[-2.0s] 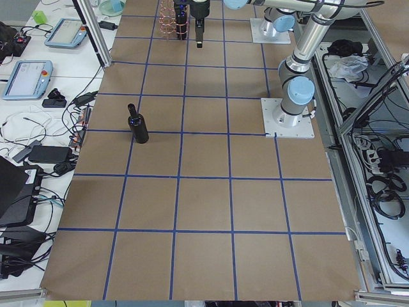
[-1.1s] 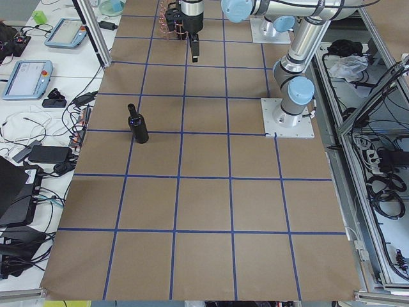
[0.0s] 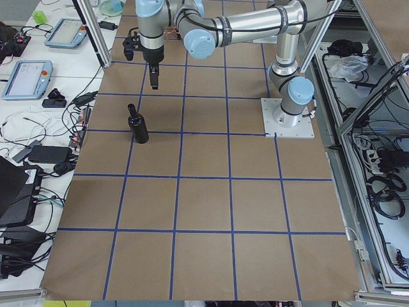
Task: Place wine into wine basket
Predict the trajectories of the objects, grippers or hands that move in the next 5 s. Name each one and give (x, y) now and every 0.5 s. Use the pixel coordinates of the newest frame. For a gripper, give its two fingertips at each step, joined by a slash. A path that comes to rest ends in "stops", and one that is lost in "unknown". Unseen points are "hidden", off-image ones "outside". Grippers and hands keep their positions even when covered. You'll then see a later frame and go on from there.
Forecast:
dark wine bottle: (137, 126) (137, 126) (137, 126) (137, 126) (137, 126) (138, 123) (139, 112) (145, 96) (161, 72) (177, 62) (186, 57)
robot's left gripper: (156, 88)/(156, 72) (140, 109)/(142, 92) (131, 117)/(133, 101) (131, 119)/(133, 104) (133, 118)/(134, 109) (134, 117)/(135, 111) (134, 112)/(135, 106) (140, 84)/(141, 79) (160, 58)/(160, 54) (178, 47)/(178, 43) (187, 45)/(187, 41)

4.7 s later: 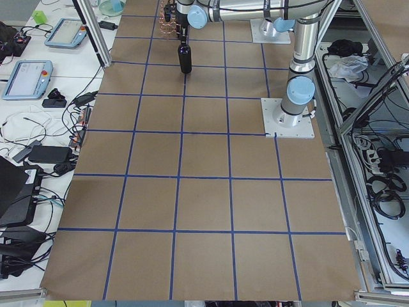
dark wine bottle: (185, 57) (188, 57) (190, 57) (190, 56) (190, 56) (190, 56) (190, 56) (190, 56) (191, 55) (192, 49) (193, 42)
robot's left gripper: (184, 45)/(184, 41) (188, 46)/(188, 42) (188, 46)/(188, 39) (182, 32)/(183, 19) (172, 40)/(171, 26) (174, 59)/(169, 44) (182, 63)/(179, 48) (187, 60)/(185, 45) (189, 60)/(187, 45) (191, 58)/(189, 44) (191, 54)/(189, 40)
robot's right gripper: outside outside outside outside outside (184, 14)/(187, 4) (185, 32)/(187, 22) (188, 42)/(190, 33) (190, 45)/(192, 37) (189, 44)/(190, 41) (189, 36)/(190, 33)

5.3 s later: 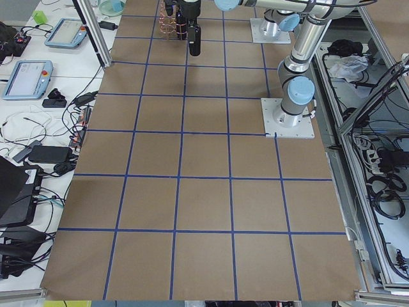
dark wine bottle: (194, 38) (199, 21) (203, 4) hidden hidden hidden hidden hidden hidden hidden hidden
robot's right gripper: (194, 23)/(194, 20) (204, 3)/outside outside outside outside outside outside outside outside outside outside

